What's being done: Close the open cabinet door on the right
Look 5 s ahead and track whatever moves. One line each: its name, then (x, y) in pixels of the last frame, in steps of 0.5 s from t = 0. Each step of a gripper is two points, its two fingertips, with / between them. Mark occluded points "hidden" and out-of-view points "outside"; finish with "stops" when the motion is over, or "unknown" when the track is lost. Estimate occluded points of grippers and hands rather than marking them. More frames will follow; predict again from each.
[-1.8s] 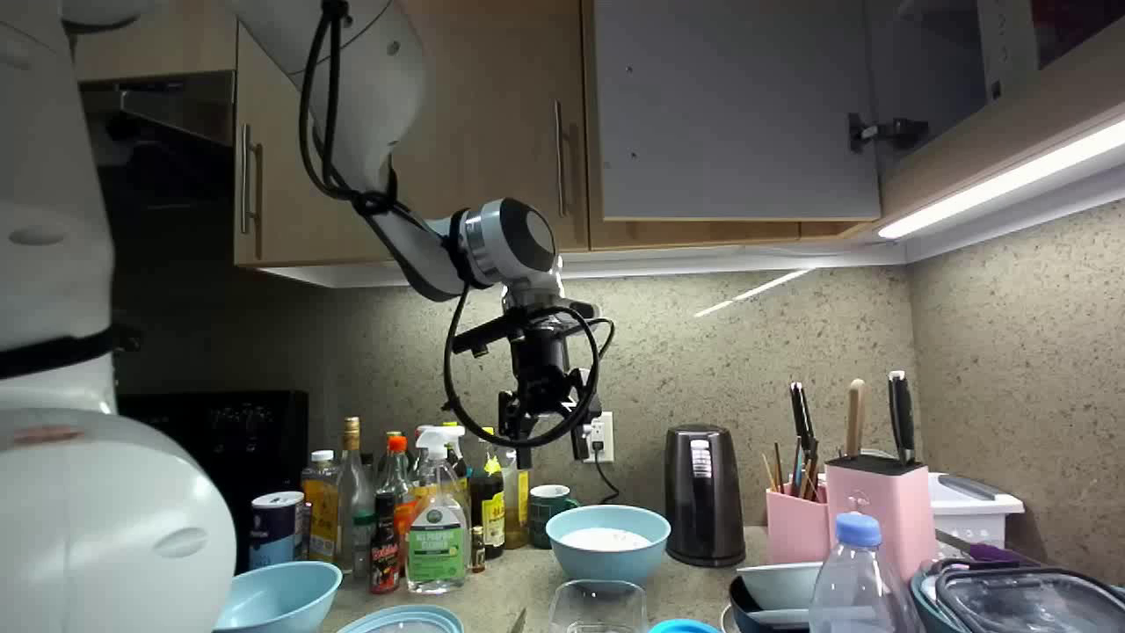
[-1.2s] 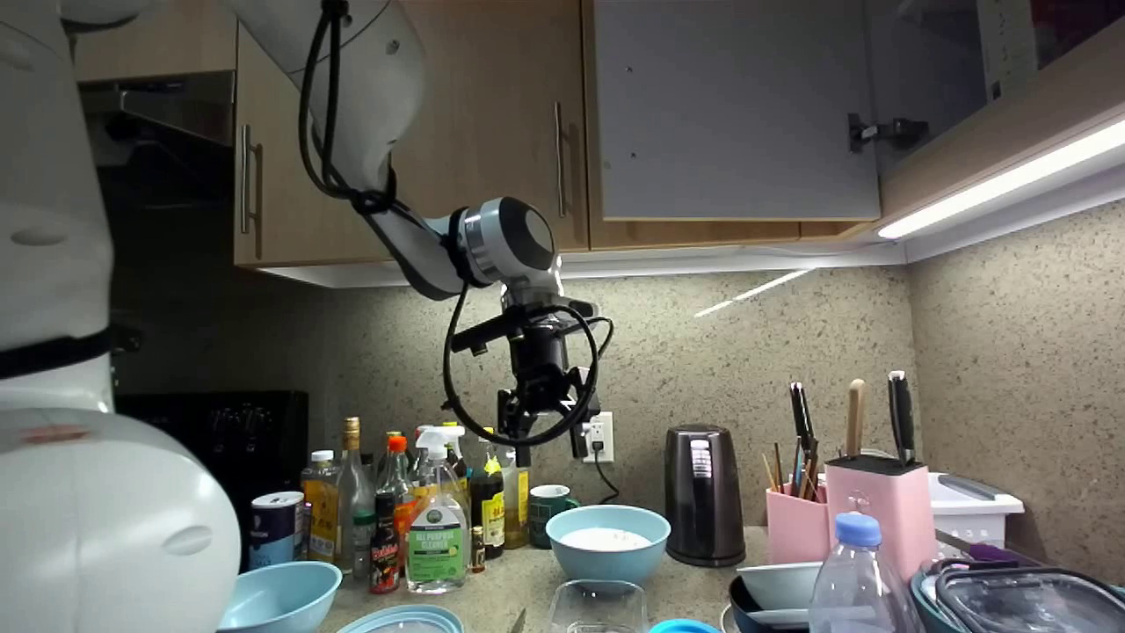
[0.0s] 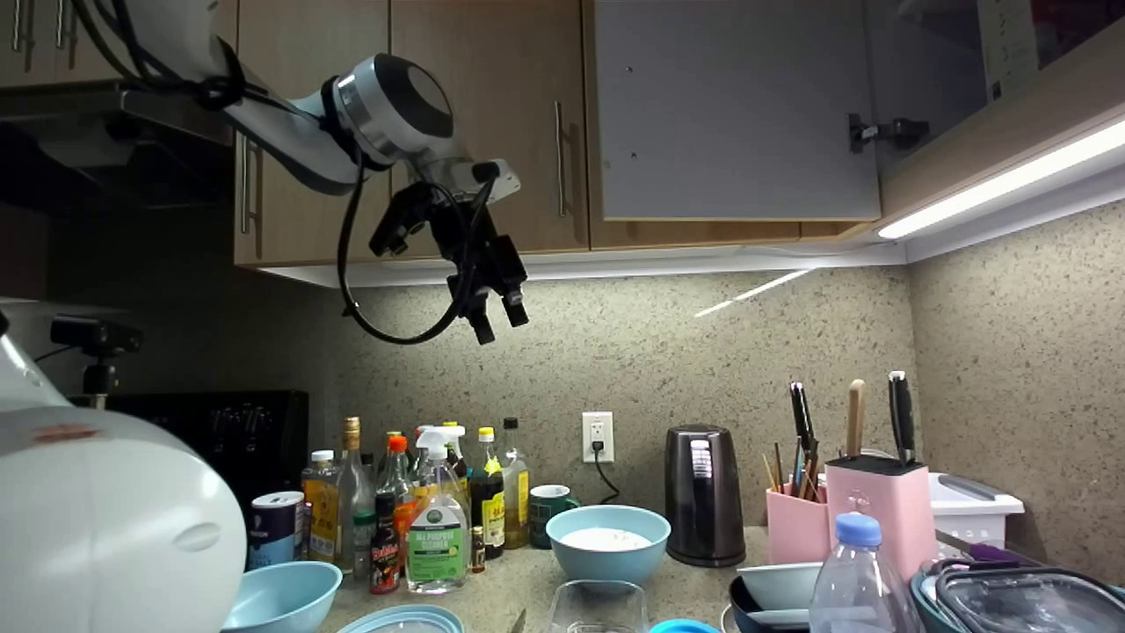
wooden cabinet door with white inner face: (737, 107) (737, 107) (737, 107) (737, 107) (737, 107) (737, 107) (741, 106) (755, 102) (766, 98) stops
gripper: (520, 324)/(491, 341) (564, 254)/(535, 279) (582, 213)/(554, 244) (601, 164)/(573, 189) (604, 147)/(577, 171) (613, 147)/(589, 168) (618, 145)/(602, 164) (623, 108)/(629, 130) (617, 107)/(636, 123) (608, 111)/(610, 138) (616, 118)/(594, 151)

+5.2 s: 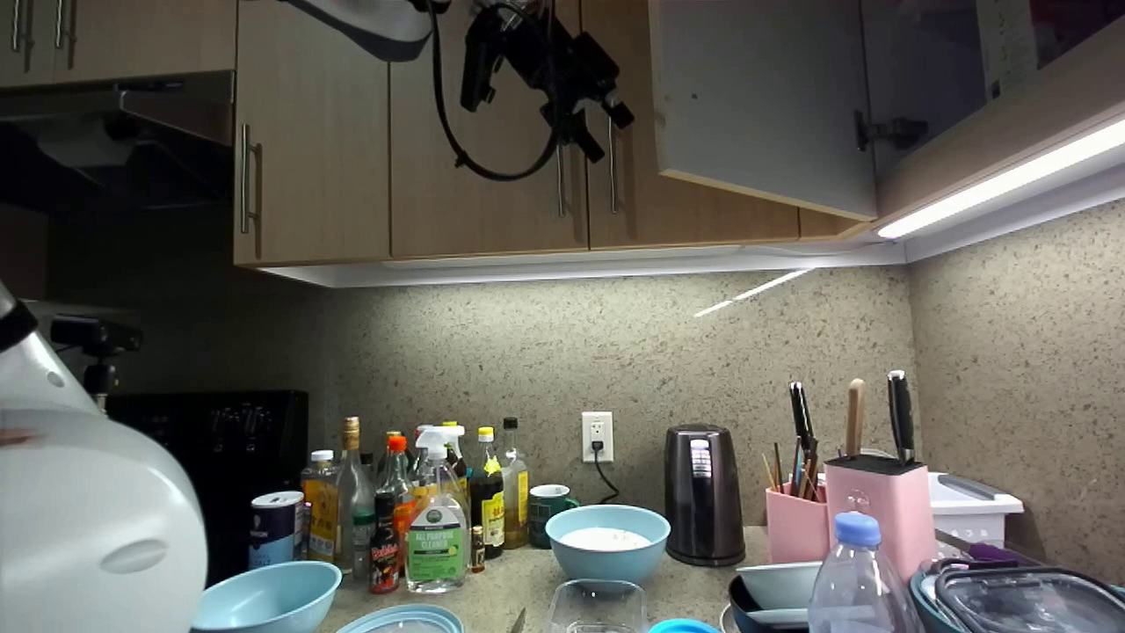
wooden cabinet door with white inner face: (766, 98) (766, 98) (783, 95) (847, 85) (904, 80) (927, 79) (948, 80) (964, 83) stops
gripper: (628, 125)/(603, 157) (638, 126)/(616, 159) (674, 112)/(663, 143) (758, 39)/(756, 82) (751, 47)/(749, 88) (767, 35)/(773, 73) outside/(872, 2) outside outside outside outside

